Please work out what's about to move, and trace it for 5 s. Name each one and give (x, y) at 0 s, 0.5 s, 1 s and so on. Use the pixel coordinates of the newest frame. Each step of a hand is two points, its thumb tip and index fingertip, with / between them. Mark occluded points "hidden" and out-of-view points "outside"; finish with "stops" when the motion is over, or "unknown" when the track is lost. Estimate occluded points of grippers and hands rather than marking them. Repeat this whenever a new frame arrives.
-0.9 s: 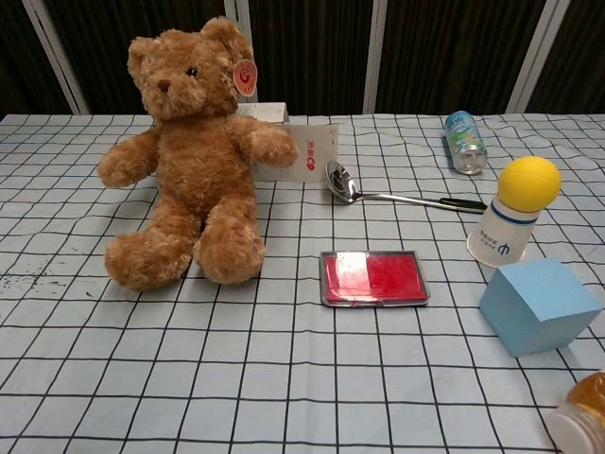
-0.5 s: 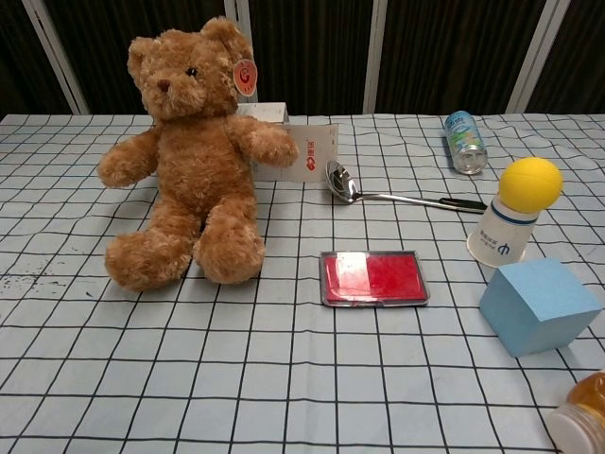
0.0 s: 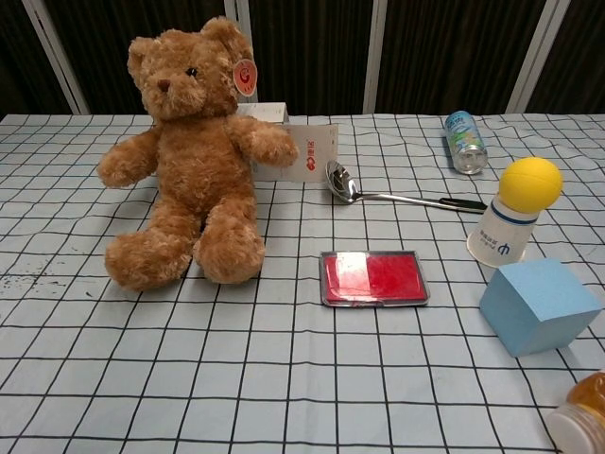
robot hand with orange thumb: outside outside (86, 146)/(78, 134) (129, 151)/(119, 148) (154, 158)/(139, 155) (152, 154)/(137, 152) (135, 156)/(130, 153) (134, 158)/(129, 153) (145, 145)/(140, 141) (137, 158)/(132, 153) (143, 150)/(138, 145)

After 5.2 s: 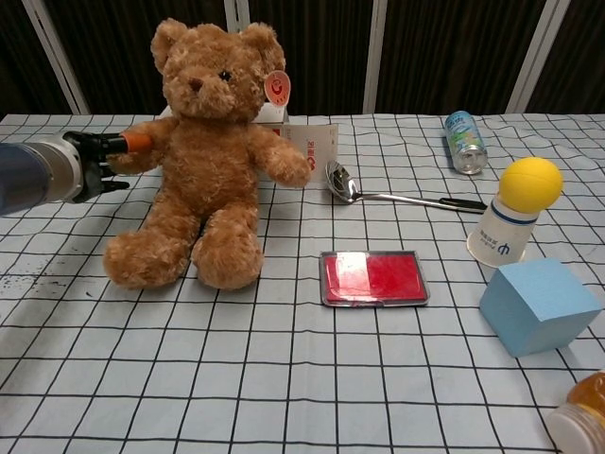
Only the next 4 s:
brown teddy bear: (206, 159) (188, 160) (205, 159) (190, 159) (209, 159) (193, 160) (209, 159) (192, 160) (185, 159)
robot hand with orange thumb: (150, 141)/(145, 137) (135, 160)/(130, 154) (152, 145)/(145, 139) (139, 159)/(132, 153) (155, 143)/(147, 136) (143, 159)/(132, 150) (155, 138)/(125, 116) (73, 102)/(40, 60) outside

